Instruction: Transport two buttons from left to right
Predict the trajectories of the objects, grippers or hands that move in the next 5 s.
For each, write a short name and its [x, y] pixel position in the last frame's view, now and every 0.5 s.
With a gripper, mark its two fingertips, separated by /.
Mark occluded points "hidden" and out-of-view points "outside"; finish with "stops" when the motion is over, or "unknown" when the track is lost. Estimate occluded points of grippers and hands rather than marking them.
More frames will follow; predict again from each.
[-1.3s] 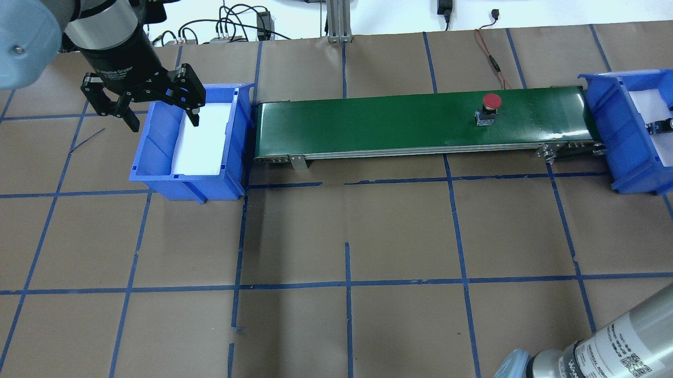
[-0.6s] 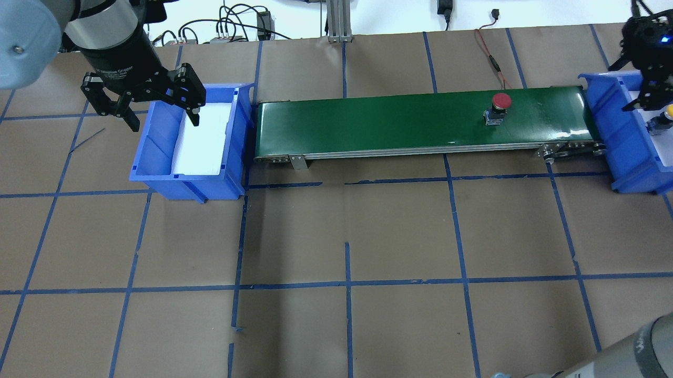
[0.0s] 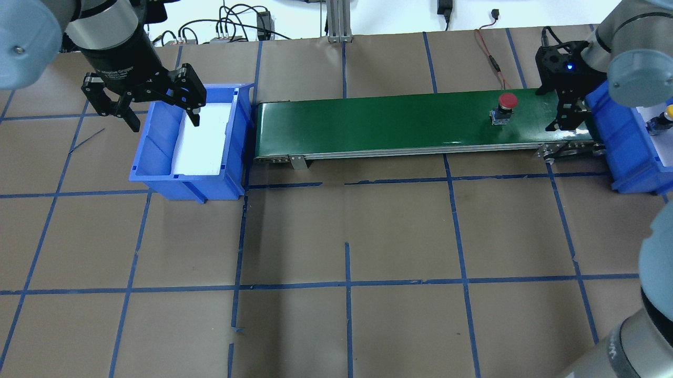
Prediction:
red push button: [504, 109] [510, 108] [516, 108] [520, 108] [523, 107] [571, 81] [612, 76] [635, 92] [650, 104] [649, 107] [647, 111]
robot's right gripper: [551, 127]/[542, 94] [535, 128]/[526, 95] [531, 127]/[523, 95] [527, 127]/[519, 95] [524, 120]/[519, 99] [557, 88]/[553, 74] [658, 74]/[655, 58] [662, 98]/[658, 84] [644, 118]/[640, 104] [637, 127]/[633, 113] [658, 126]/[647, 92]

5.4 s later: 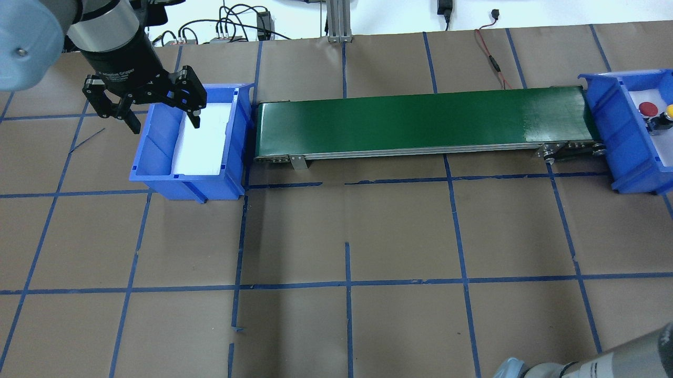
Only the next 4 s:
robot's right gripper: outside [640, 96]/[632, 51] [515, 102]/[532, 57] [473, 110]/[512, 75] [475, 109]/[529, 86] [473, 104]/[531, 88] [468, 106]/[528, 101] stops

